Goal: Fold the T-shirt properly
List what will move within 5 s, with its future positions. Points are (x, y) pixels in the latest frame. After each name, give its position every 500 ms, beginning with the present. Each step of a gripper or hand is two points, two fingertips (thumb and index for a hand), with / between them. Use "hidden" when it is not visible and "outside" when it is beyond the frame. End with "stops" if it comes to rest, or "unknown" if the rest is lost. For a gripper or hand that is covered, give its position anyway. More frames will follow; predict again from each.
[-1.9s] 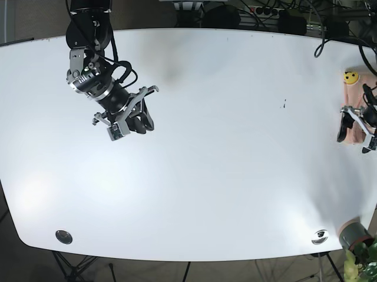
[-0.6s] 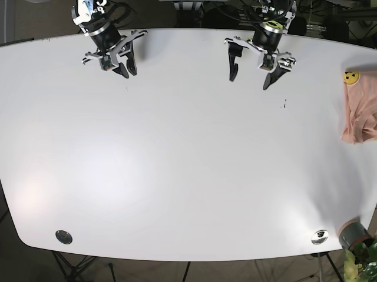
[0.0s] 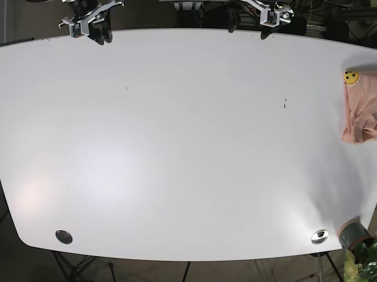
black T-shirt: hidden hidden (96, 166) (128, 148) (153, 134) stops
robot's left gripper: (263, 30)/(234, 24) outside outside outside (285, 35)/(260, 30) (288, 61)/(258, 55) (289, 88)/(259, 83) (290, 110)/(260, 106) (277, 121)/(247, 115) (300, 116)/(270, 114) (310, 108)/(281, 107)
robot's right gripper: (110, 39)/(104, 41) outside outside outside (111, 13)/(105, 15) (109, 45)/(103, 47) (109, 79)/(97, 83) (105, 116)/(89, 121) (127, 127)/(113, 137) (175, 131)/(158, 152) (212, 123)/(201, 147)

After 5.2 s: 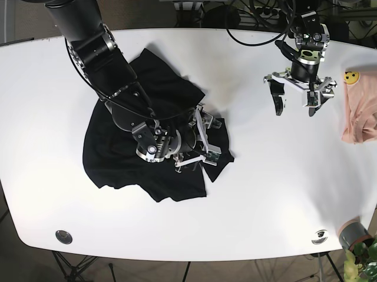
black T-shirt: (153, 134) (153, 134) (153, 133) (163, 155) (176, 183) (188, 211) (166, 196) (180, 208) (190, 216) (176, 206) (175, 202)
robot's left gripper: (310, 108)/(281, 107) (308, 104)/(280, 103) (308, 105)/(280, 104) (302, 106)/(273, 104) (269, 110)/(240, 104) (269, 125)/(239, 120) (279, 135)/(249, 134) (278, 139)/(248, 137) (265, 139)/(235, 135) (251, 146)/(222, 141) (212, 154)/(185, 143)
robot's right gripper: (216, 127)/(205, 150) (216, 120)/(207, 142) (213, 119)/(208, 130) (207, 172)/(206, 174) (195, 258)/(193, 261) (190, 272)/(188, 274) outside outside outside outside outside

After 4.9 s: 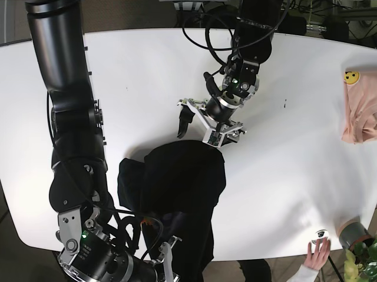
black T-shirt: (174, 201) (181, 204) (180, 207) (179, 209) (178, 207) (182, 194) (190, 197) (197, 199) (208, 190) (170, 194) (164, 186)
folded pink T-shirt: (361, 107) (361, 107) (349, 127) (318, 178) hidden hidden hidden hidden hidden hidden hidden
human hand: (310, 243)/(318, 240) (361, 149)/(368, 139) (333, 159)/(335, 150) (296, 224)/(297, 215) (274, 280)/(277, 274) outside outside outside outside outside outside
robot's left gripper: (212, 151)/(185, 141) (187, 159)/(163, 145) (204, 164)/(179, 154) (207, 169)/(182, 159) (201, 161)/(200, 161) (215, 136)/(214, 136) (241, 115)/(241, 115) (277, 111)/(276, 111) (334, 182)/(334, 182) (367, 216)/(367, 215) (334, 179)/(334, 179)
robot's right gripper: outside outside outside outside outside outside (167, 281)/outside outside outside outside (106, 253)/(104, 255)

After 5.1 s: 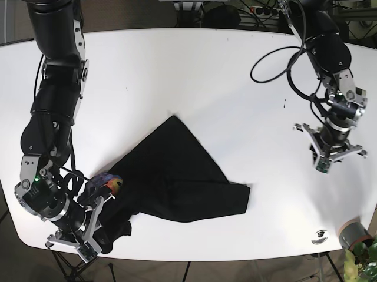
black T-shirt: (166, 184) (166, 183) (166, 183) (166, 183) (166, 182) (167, 182) (167, 182) (167, 181) (169, 180) (170, 178) (186, 173)
robot's left gripper: (321, 168)/(319, 168) (262, 163)/(243, 154) (263, 187)/(243, 185) (265, 188)/(242, 191) (258, 193)/(235, 196) (244, 197)/(221, 199) (250, 192)/(234, 194) (251, 191)/(249, 192) (251, 188)/(250, 188) (257, 180)/(257, 180) (269, 172)/(269, 172)
robot's right gripper: (105, 243)/(103, 245) (108, 231)/(106, 233) (108, 230)/(106, 232) (108, 230)/(106, 232) (112, 229)/(110, 231) (120, 228)/(117, 230) (114, 229)/(111, 230) (114, 229)/(112, 230) (114, 229)/(112, 230) (114, 224)/(112, 226) (110, 212)/(108, 213)

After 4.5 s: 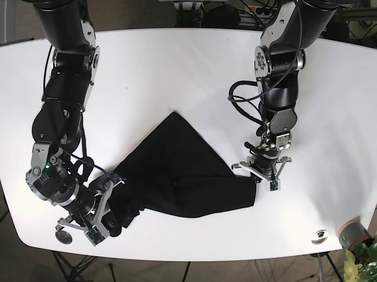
black T-shirt: (170, 178) (186, 173) (201, 168) (227, 195) (183, 213) (143, 222) (123, 214) (120, 195) (116, 181) (115, 176) (115, 176)
robot's left gripper: (257, 180)/(257, 180) (269, 172)/(269, 172) (308, 212)/(308, 212) (336, 273)/(335, 273) outside (353, 262)/(353, 262) (311, 213)/(306, 213) (298, 197)/(293, 197) (296, 184)/(291, 184) (295, 180)/(291, 180) (295, 173)/(290, 172)
robot's right gripper: (114, 224)/(112, 226) (110, 212)/(108, 213) (106, 215)/(104, 216) (89, 269)/(86, 269) outside (69, 243)/(67, 243) (86, 179)/(84, 180) (103, 117)/(101, 118) (111, 100)/(97, 106) (128, 161)/(101, 172) (141, 187)/(118, 195)

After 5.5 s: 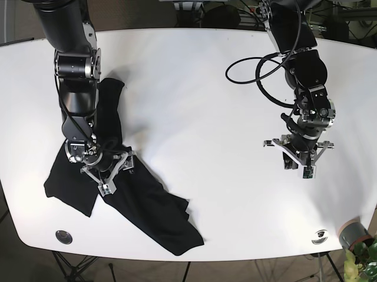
black T-shirt: (115, 176) (139, 172) (195, 121) (206, 112) (209, 109) stops
robot's left gripper: (293, 169)/(288, 169) (295, 166)/(290, 166) (335, 151)/(320, 154) (334, 137)/(317, 140) (343, 120)/(328, 126) (334, 117)/(320, 122) (326, 126)/(313, 132) (319, 128)/(306, 133) (314, 129)/(314, 129) stops
robot's right gripper: (134, 168)/(113, 174) (156, 163)/(153, 164) (213, 105)/(211, 107) (213, 96)/(212, 99) (219, 90)/(206, 109) (210, 112)/(192, 127) (191, 117)/(171, 132) (174, 113)/(153, 126) (170, 84)/(150, 97) (185, 73)/(167, 90) (172, 79)/(168, 82)

